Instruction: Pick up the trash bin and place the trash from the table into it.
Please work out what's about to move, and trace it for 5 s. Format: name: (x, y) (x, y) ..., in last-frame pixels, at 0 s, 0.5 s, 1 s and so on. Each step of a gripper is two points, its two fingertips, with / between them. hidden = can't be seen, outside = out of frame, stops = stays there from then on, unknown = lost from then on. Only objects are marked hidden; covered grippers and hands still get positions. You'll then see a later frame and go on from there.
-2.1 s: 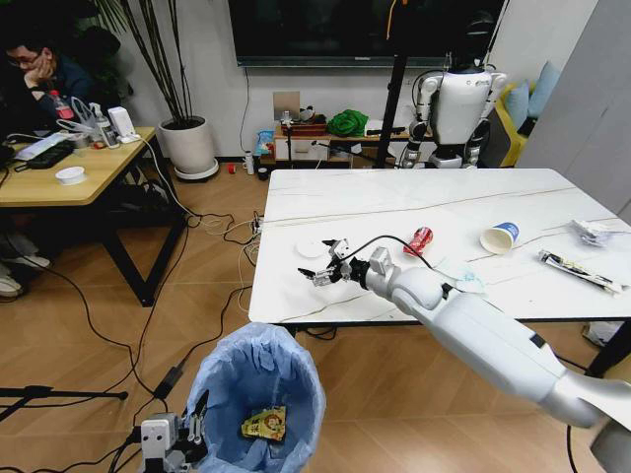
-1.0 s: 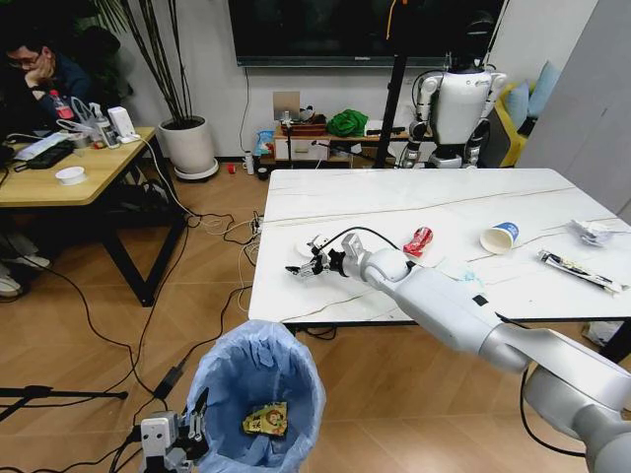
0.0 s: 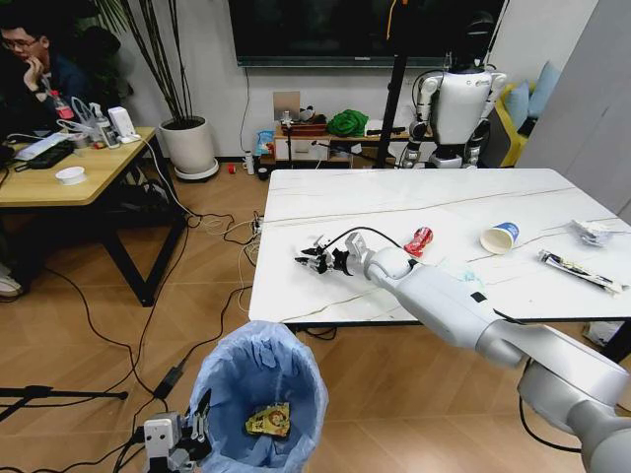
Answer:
trash bin with blue liner: (259, 402) (260, 402) (285, 404) (309, 405) (317, 402) (317, 402) (317, 404) stops
white plastic lid: (310, 244) (308, 243) (312, 264) (316, 284) (318, 353) (317, 379) (313, 420) (311, 418) (310, 419) stops
yellow snack wrapper: (269, 421) (270, 421) (294, 424) (317, 427) (327, 424) (326, 423) (324, 425) (324, 423) (322, 424) stops
robot's left gripper: (206, 393)/(206, 393) (207, 393)/(207, 393) (236, 392)/(236, 392) (267, 398)/(267, 398) (265, 392)/(265, 392) (265, 390)/(265, 390) (264, 394)/(265, 394) (256, 391)/(256, 390) (262, 393)/(262, 393) stops
robot's right gripper: (303, 253)/(297, 260) (302, 256)/(302, 256) (326, 243)/(326, 243) (335, 285)/(335, 285) (319, 378)/(319, 378) (321, 408)/(321, 411) (321, 357)/(324, 395) (393, 222)/(373, 255) (440, 209)/(411, 219) (441, 229)/(411, 231) (442, 240)/(413, 242)

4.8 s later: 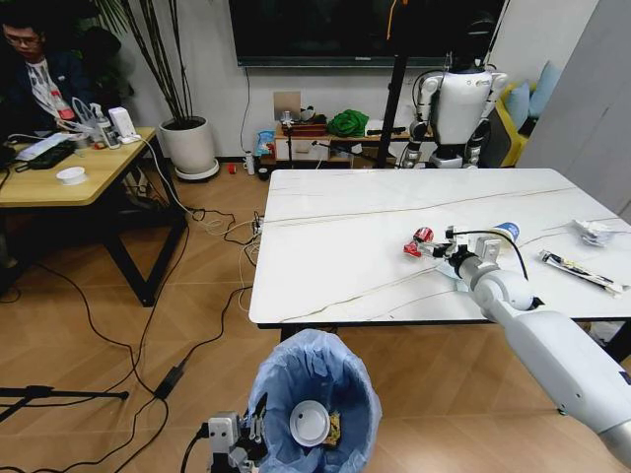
trash bin with blue liner: (314, 407) (314, 406) (311, 404) (309, 403) (308, 403) (310, 405) (319, 405) (341, 403) (338, 401) (334, 398) (330, 397)
white plastic lid: (310, 423) (308, 422) (307, 420) (305, 418) (304, 418) (306, 420) (315, 420) (338, 417) (336, 414) (334, 412) (329, 411)
crushed red soda can: (419, 241) (419, 241) (420, 241) (420, 240) (422, 240) (426, 235) (418, 218) (372, 210) (355, 285) (338, 360) (329, 409)
yellow snack wrapper: (321, 428) (319, 427) (318, 425) (317, 424) (316, 424) (318, 425) (327, 426) (350, 423) (348, 420) (345, 417) (341, 417)
robot's left gripper: (263, 396)/(263, 396) (261, 395)/(261, 395) (259, 393)/(259, 393) (257, 392)/(257, 392) (256, 392)/(256, 392) (257, 393)/(257, 393) (270, 394)/(270, 394) (289, 390)/(289, 390) (289, 388)/(289, 388) (282, 385)/(282, 385) (282, 385)/(282, 385)
robot's right gripper: (445, 235)/(416, 236) (431, 244)/(403, 247) (431, 242)/(403, 245) (432, 244)/(405, 245) (425, 244)/(405, 245) (425, 241)/(410, 242) (421, 217)/(406, 221) (371, 215)/(359, 234) (337, 311)/(334, 342) (338, 364)/(341, 398) (343, 345)/(349, 407)

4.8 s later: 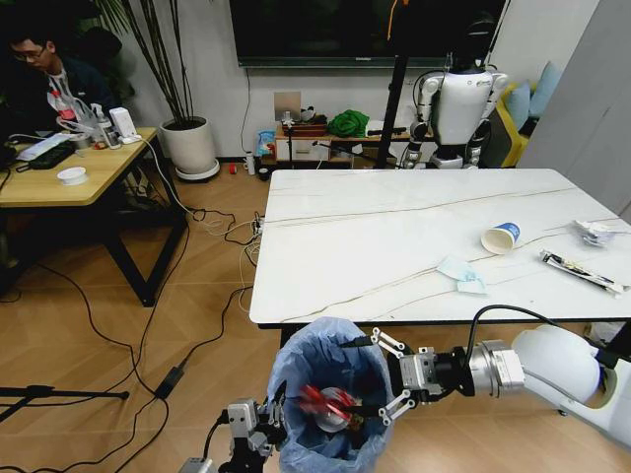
trash bin with blue liner: (332, 397) (327, 397) (319, 397) (306, 395) (297, 395) (297, 396) (300, 397) (302, 398) (303, 399) (305, 401) (306, 403)
white plastic lid: (332, 410) (325, 412) (316, 412) (305, 409) (296, 408) (295, 410) (298, 411) (299, 413) (300, 414) (302, 417) (302, 420)
crushed red soda can: (327, 405) (330, 414) (328, 418) (317, 415) (308, 412) (308, 415) (311, 417) (313, 419) (313, 420) (315, 422) (315, 425)
light blue face mask: (461, 275) (461, 275) (461, 275) (461, 275) (461, 275) (461, 275) (454, 275) (427, 276) (402, 277) (379, 277) (365, 278)
blue and white paper cup: (500, 238) (500, 238) (500, 238) (500, 238) (500, 238) (500, 239) (494, 239) (470, 239) (447, 240) (427, 240) (414, 240)
yellow snack wrapper: (344, 416) (337, 418) (329, 418) (318, 414) (309, 412) (309, 415) (312, 416) (313, 418) (313, 419) (315, 421) (315, 424)
robot's left gripper: (282, 384)/(282, 384) (277, 387)/(277, 387) (268, 383)/(268, 383) (250, 377)/(251, 377) (246, 380)/(246, 380) (245, 382)/(245, 382) (247, 383)/(248, 383) (249, 385)/(249, 385) (250, 385)/(250, 385) (253, 388)/(253, 388) (254, 391)/(254, 391)
robot's right gripper: (340, 354)/(345, 407) (354, 277)/(346, 330) (484, 188)/(448, 205) (534, 242)/(496, 251) (570, 291)/(527, 298) (556, 309)/(516, 315) (556, 311)/(516, 317) (556, 311)/(517, 318) (554, 311)/(516, 317) (551, 310)/(513, 318) (533, 299)/(493, 311)

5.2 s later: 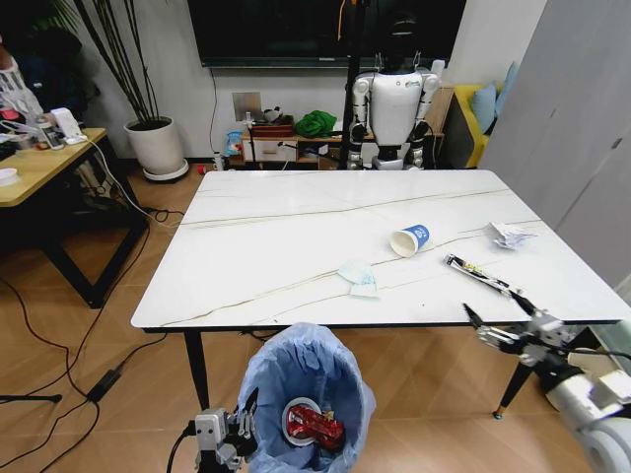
trash bin with blue liner: (307, 404) (304, 406) (303, 408) (302, 410) (299, 411) (296, 411) (296, 411) (297, 410) (300, 410) (310, 409) (310, 406)
white plastic lid: (302, 421) (300, 424) (298, 428) (297, 430) (294, 431) (291, 432) (291, 430) (292, 430) (295, 430) (306, 429) (307, 425)
crushed red soda can: (315, 427) (314, 430) (312, 433) (311, 435) (308, 435) (305, 435) (304, 434) (306, 434) (309, 434) (320, 432) (320, 427)
light blue face mask: (359, 278) (359, 278) (359, 278) (359, 278) (359, 278) (359, 278) (358, 278) (358, 278) (364, 275) (354, 281) (308, 354)
yellow snack wrapper: (315, 426) (314, 428) (312, 432) (311, 434) (308, 434) (305, 435) (304, 434) (306, 434) (309, 434) (319, 433) (319, 428)
robot's left gripper: (254, 392)/(254, 392) (253, 397)/(253, 397) (253, 397)/(253, 397) (245, 402)/(245, 402) (243, 400)/(243, 400) (243, 401)/(243, 401) (243, 400)/(243, 400) (244, 400)/(244, 400) (248, 399)/(248, 399) (258, 400)/(259, 400) (257, 396)/(257, 395)
robot's right gripper: (511, 293)/(473, 306) (447, 274)/(415, 290) (433, 271)/(404, 285) (404, 272)/(378, 288) (389, 282)/(364, 295) (388, 281)/(364, 293) (384, 281)/(365, 290) (381, 285)/(376, 287) (390, 272)/(390, 272) (384, 237)/(384, 237) (349, 341)/(349, 342)

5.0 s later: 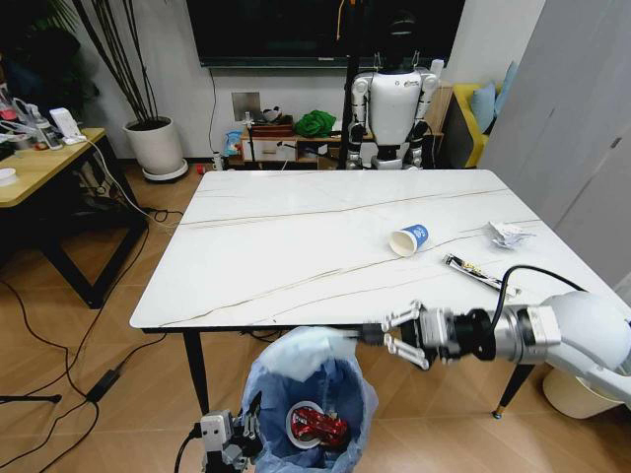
light blue face mask: (308, 354) (320, 394) (333, 434) (334, 444) (333, 445) (331, 446) (330, 448) (329, 448) (328, 446) (330, 447) (334, 447)
robot's right gripper: (349, 341)/(349, 342) (361, 380)/(362, 384) (351, 343)/(358, 383) (382, 229)/(358, 265) (411, 231)/(382, 247) (437, 237)/(407, 245) (434, 238)/(404, 245) (431, 234)/(402, 241) (425, 236)/(408, 240) (421, 239)/(420, 240) (416, 229)/(416, 229)

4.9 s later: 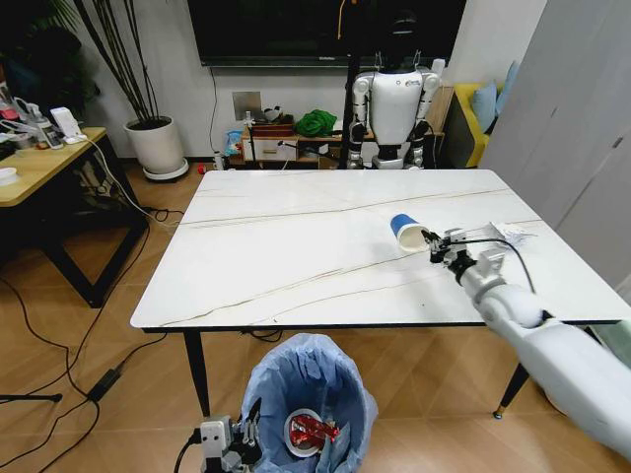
white plastic lid: (305, 433) (308, 427) (311, 420) (311, 424) (309, 425) (306, 424) (299, 422) stops
crushed red soda can: (318, 434) (320, 428) (323, 420) (323, 426) (321, 429) (317, 428) stops
light blue face mask: (333, 448) (335, 443) (337, 437) (340, 439) (337, 440) (334, 440) (328, 438) stops
blue and white paper cup: (409, 233) (349, 264) (342, 386) (327, 400) (320, 399) (317, 398) (311, 395) stops
robot's left gripper: (257, 402)/(257, 402) (259, 397)/(259, 397) (261, 392)/(261, 391) (262, 393)/(263, 393) (265, 396)/(265, 396) (257, 392)/(258, 392) (252, 390)/(252, 390) stops
robot's right gripper: (423, 231)/(423, 231) (371, 252)/(371, 252) (360, 362)/(360, 363) (355, 347)/(357, 367) (380, 262)/(372, 302) (484, 225)/(453, 245) (558, 272)/(516, 286) (565, 315)/(523, 317) (560, 320)/(519, 320) stops

